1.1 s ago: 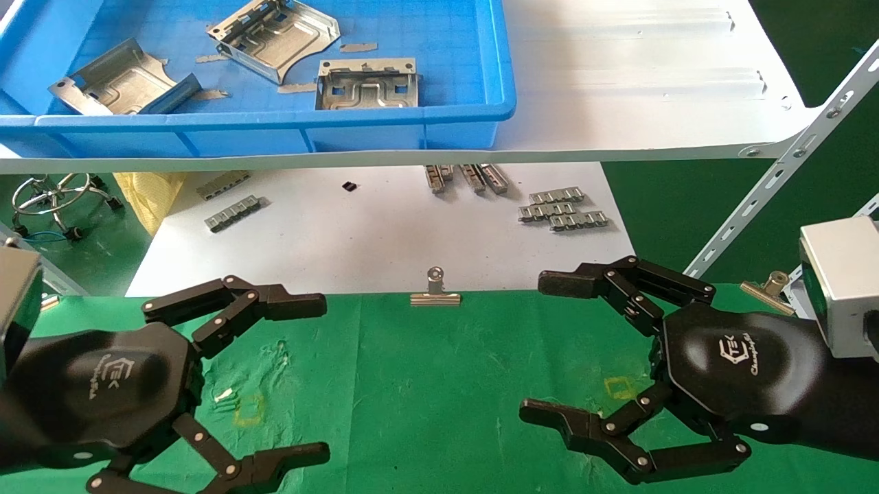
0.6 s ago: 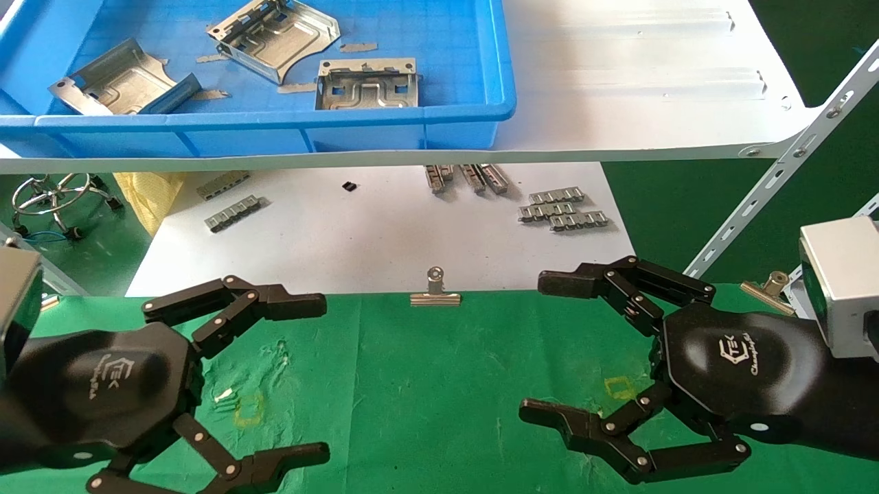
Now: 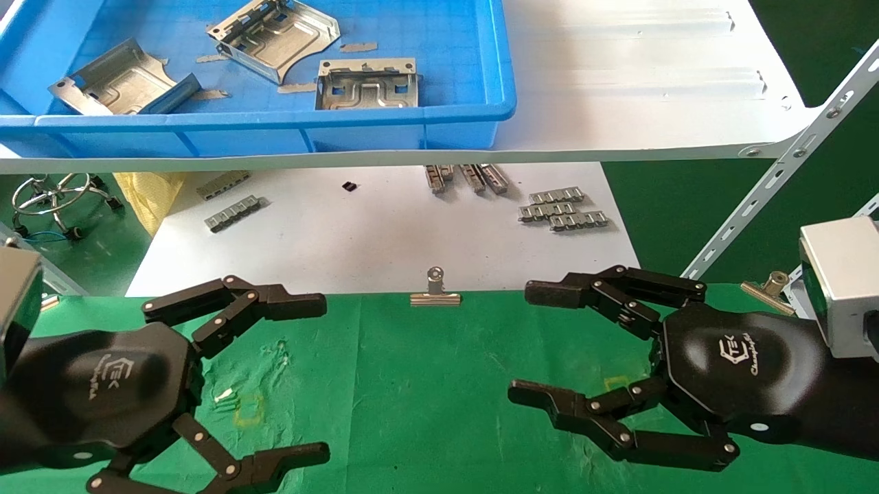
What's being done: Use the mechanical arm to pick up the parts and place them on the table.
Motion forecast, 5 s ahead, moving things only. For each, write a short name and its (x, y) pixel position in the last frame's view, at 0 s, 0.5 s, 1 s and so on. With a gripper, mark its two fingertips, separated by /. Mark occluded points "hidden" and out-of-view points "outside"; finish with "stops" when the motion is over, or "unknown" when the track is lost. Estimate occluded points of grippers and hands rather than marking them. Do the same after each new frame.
stamped metal bracket: (273, 36) (273, 36) (273, 36) (273, 36) (273, 36) (274, 36) (277, 51) (290, 128) (303, 205) (300, 276) (274, 340)
robot's left gripper: (325, 434)/(321, 312) (324, 426)/(320, 304) (317, 149)/(288, 70) outside (281, 7)/outside (274, 8)/outside outside outside (336, 18)/(332, 6) (298, 276)/(298, 265) (257, 364)/(259, 354)
robot's right gripper: (521, 393)/(529, 288) (510, 363)/(515, 309) (508, 341)/(509, 327) (508, 337)/(509, 331) (508, 337)/(509, 331) (508, 337)/(509, 331) (508, 337)/(509, 331) (508, 346)/(510, 322) (512, 373)/(519, 301) (525, 400)/(533, 284) (530, 408)/(538, 280)

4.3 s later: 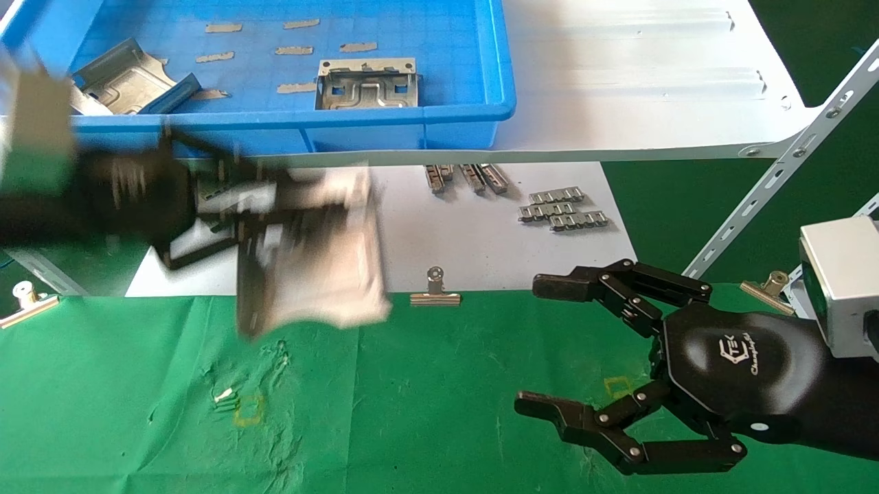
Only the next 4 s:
stamped metal bracket: (310, 251) (285, 314) (259, 378) (243, 416) stops
robot's left gripper: (320, 188)/(318, 176) (268, 343)/(270, 333) (253, 375)/(254, 365) (259, 332)/(258, 310) (261, 298)/(245, 259) (270, 307)/(251, 253) (290, 314)/(272, 250) (305, 335)/(290, 258) (318, 386)/(310, 285)
robot's right gripper: (520, 391)/(528, 289) (529, 406)/(537, 280) stops

